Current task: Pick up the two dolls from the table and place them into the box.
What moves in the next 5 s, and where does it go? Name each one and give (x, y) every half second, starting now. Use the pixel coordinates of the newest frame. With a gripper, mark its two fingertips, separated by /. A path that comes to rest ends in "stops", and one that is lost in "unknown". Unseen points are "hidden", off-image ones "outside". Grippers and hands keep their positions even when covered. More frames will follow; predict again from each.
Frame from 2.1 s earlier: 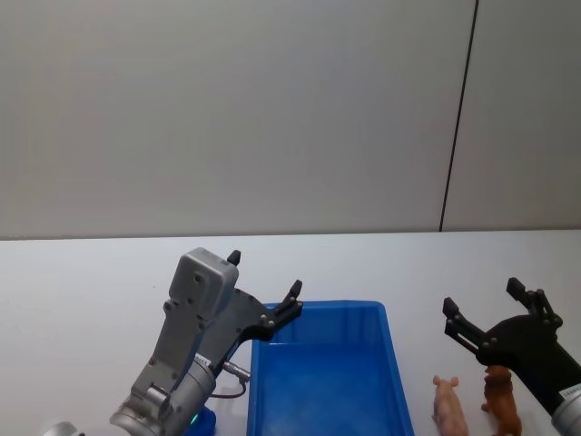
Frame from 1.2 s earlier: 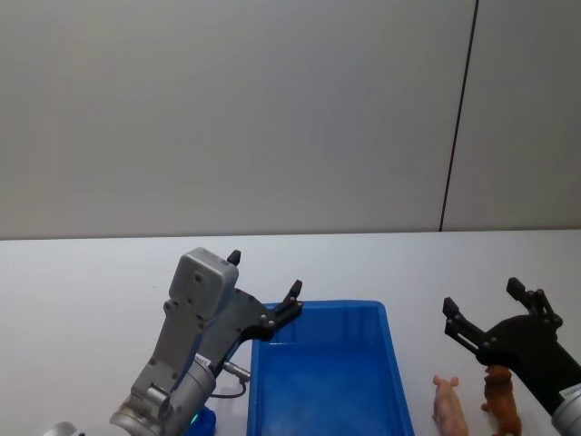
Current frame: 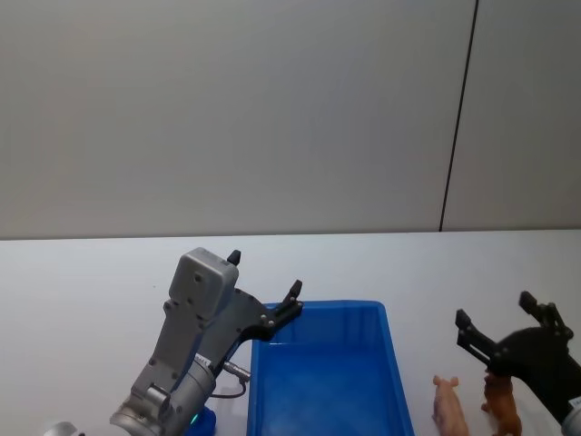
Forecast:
brown toy lion: (501, 401) (501, 401) (501, 401) (501, 401) (504, 397) (497, 377) (462, 347) (398, 348) (324, 370) (302, 378) (300, 379)
robot's right gripper: (459, 316)/(520, 298) (482, 352)/(542, 337) (489, 389)/(549, 373) (486, 420)/(535, 406) (500, 428)/(522, 421) (497, 410)/(515, 404) (468, 375)/(485, 368) (402, 361)/(417, 351) (349, 359)/(374, 342) (349, 356)/(396, 328) (384, 356)/(438, 331)

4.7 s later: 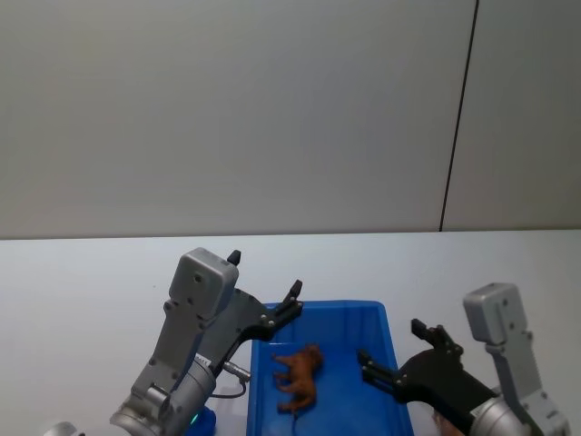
pink toy pig: (449, 410) (449, 410) (449, 410) (449, 410) (449, 410) (450, 411) (452, 383) (415, 386) (379, 389) (356, 392) (356, 393)
robot's right gripper: (359, 354)/(410, 326) (401, 363)/(457, 339) (423, 389)/(481, 367) (430, 413)/(487, 392) (424, 432)/(476, 412) (434, 430)/(461, 419) (440, 404)/(461, 395) (410, 364)/(431, 354) (353, 349)/(378, 335) (341, 346)/(389, 321) (387, 340)/(442, 320)

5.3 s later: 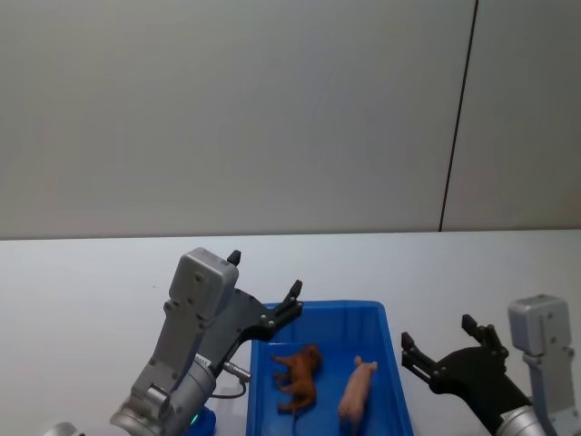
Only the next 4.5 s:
rounded blue toy: (197, 418) (197, 418) (197, 418) (197, 418) (197, 418) (195, 417) (192, 403) (201, 367) (241, 328) (279, 320)
robot's left gripper: (236, 256)/(294, 284) (217, 276)/(276, 302) (184, 320)/(243, 340) (164, 361)/(222, 378) (161, 385)/(218, 401) (175, 397)/(209, 408) (182, 397)/(198, 402) (194, 348)/(207, 353) (238, 310)/(247, 315) (289, 300)/(309, 315)
robot's right gripper: (405, 338)/(462, 321) (417, 338)/(476, 321) (421, 338)/(480, 322) stops

